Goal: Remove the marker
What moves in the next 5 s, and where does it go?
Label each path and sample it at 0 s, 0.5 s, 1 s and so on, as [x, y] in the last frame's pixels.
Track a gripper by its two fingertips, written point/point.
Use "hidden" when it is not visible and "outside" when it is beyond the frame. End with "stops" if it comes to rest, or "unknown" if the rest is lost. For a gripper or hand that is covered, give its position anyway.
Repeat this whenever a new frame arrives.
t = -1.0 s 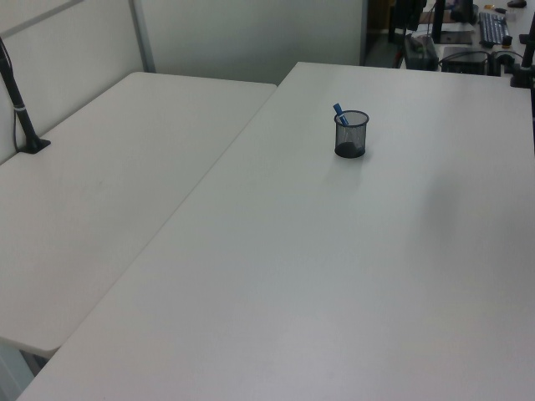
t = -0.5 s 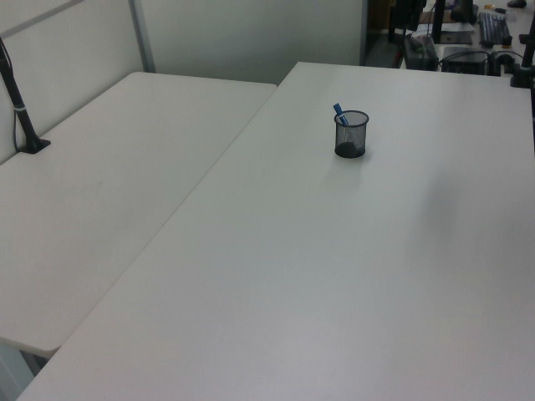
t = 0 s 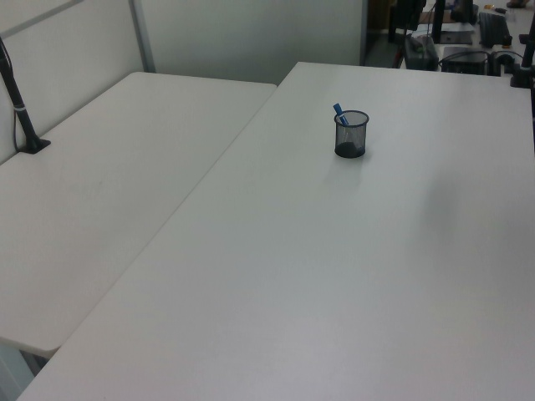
blue and white marker: [348, 128] [348, 128] [348, 128] [348, 128] [349, 121] [351, 100] [391, 76] [398, 129] [388, 174] [387, 184] [388, 184]
gripper: [411, 30]/[399, 44] [397, 39]/[392, 55] [371, 68]/[362, 85] [349, 92]/[338, 109] [339, 108]/[336, 111] [340, 80]/[338, 82] [377, 48]/[374, 50] [382, 113]/[380, 115] [368, 161]/[366, 163] [367, 167]/[362, 176] [367, 131]/[356, 145]

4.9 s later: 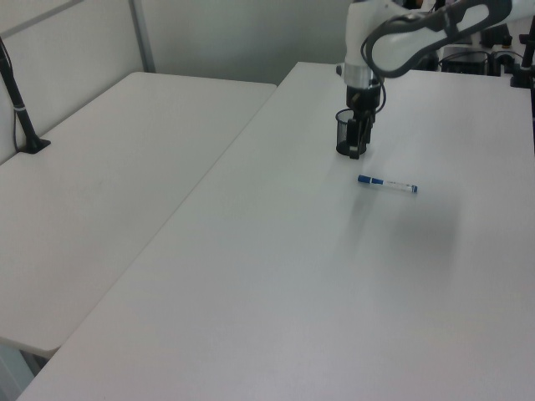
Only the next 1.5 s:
gripper: [365, 146]/[355, 160] [394, 70]/[382, 81] [423, 41]/[407, 52] [413, 41]/[400, 56]

